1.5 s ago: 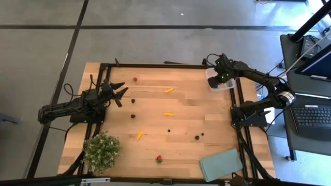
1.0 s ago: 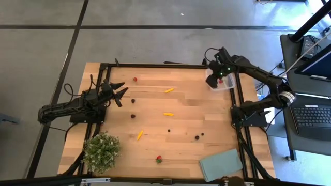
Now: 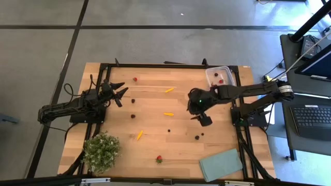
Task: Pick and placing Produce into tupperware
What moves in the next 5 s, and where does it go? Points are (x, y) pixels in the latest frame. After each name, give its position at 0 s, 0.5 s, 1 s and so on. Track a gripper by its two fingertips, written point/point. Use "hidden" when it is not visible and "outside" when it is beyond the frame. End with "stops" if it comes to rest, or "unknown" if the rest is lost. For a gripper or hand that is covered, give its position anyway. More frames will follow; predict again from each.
robot's right gripper: (191, 119)/(187, 111) (192, 137)/(188, 129) (196, 144)/(192, 137) (196, 143)/(193, 137) (194, 139)/(194, 139) (188, 127)/(188, 127) (196, 89)/(196, 89) (214, 73)/(214, 73) (216, 78)/(216, 78) (217, 81)/(218, 81) (210, 72)/(214, 70)

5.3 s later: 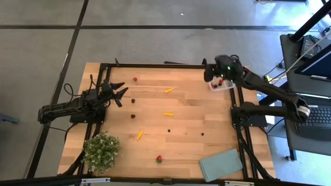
robot's right gripper: (204, 68)/(208, 65) (198, 90)/(200, 86) (198, 110)/(199, 105) (199, 119)/(201, 114) (198, 130)/(200, 125) (198, 135)/(200, 130) (199, 136)/(201, 131) (200, 139)/(201, 134) stops

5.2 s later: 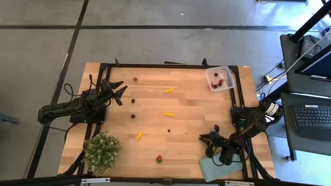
blueberry: (201, 137) (201, 137) hidden hidden hidden hidden hidden hidden hidden hidden (212, 81)
robot's right gripper: (201, 139)/(202, 136) (201, 138)/(202, 137) (201, 132)/(202, 131) (200, 106)/(201, 105) (208, 85)/(210, 84) (216, 79)/(217, 78) (214, 79)/(215, 79) (214, 82)/(217, 81) (204, 77)/(207, 75) (183, 88)/(184, 84) (170, 107)/(169, 103)

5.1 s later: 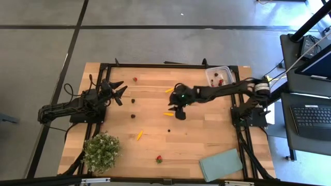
yellow baby corn: (169, 114) (169, 114) (169, 114) (169, 114) (169, 114) (169, 114) (169, 114) (169, 114) (176, 98) hidden hidden
robot's right gripper: (169, 110)/(169, 106) (169, 115)/(169, 111) (167, 115)/(167, 110) (167, 118)/(166, 112) (167, 116)/(167, 109) (169, 114)/(169, 109) (170, 117)/(170, 111) (170, 115)/(170, 114) (177, 101)/(177, 101) (204, 81)/(205, 81) (213, 83)/(213, 83)

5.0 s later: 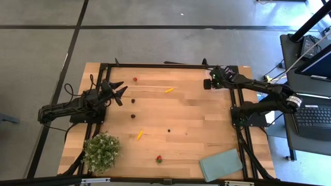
yellow baby corn: (169, 90) (169, 90) (169, 90) (169, 90) (169, 90) (169, 90) (169, 90) (169, 90) (170, 91) (172, 91) (181, 78)
robot's right gripper: (213, 83)/(213, 83) (211, 82)/(215, 82) (193, 80)/(197, 77) (185, 88)/(187, 82) (177, 89)/(176, 82) (174, 92)/(171, 86) (175, 93)/(173, 87) (172, 92)/(171, 88) (174, 93)/(173, 90) (175, 92)/(175, 92) (181, 82)/(181, 82)

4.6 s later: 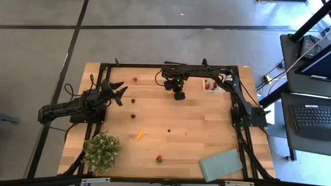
yellow baby corn: (172, 91) (183, 74) (194, 64) hidden (209, 84) hidden hidden (207, 84) stops
robot's right gripper: (176, 92)/(176, 92) (184, 79)/(185, 79) (207, 70)/(207, 70) (213, 83)/(213, 83) (213, 86)/(215, 86) (208, 81)/(212, 78) (180, 91)/(181, 85) (169, 111)/(171, 104) (167, 127)/(167, 120) (168, 134)/(169, 127) (169, 133)/(170, 126)

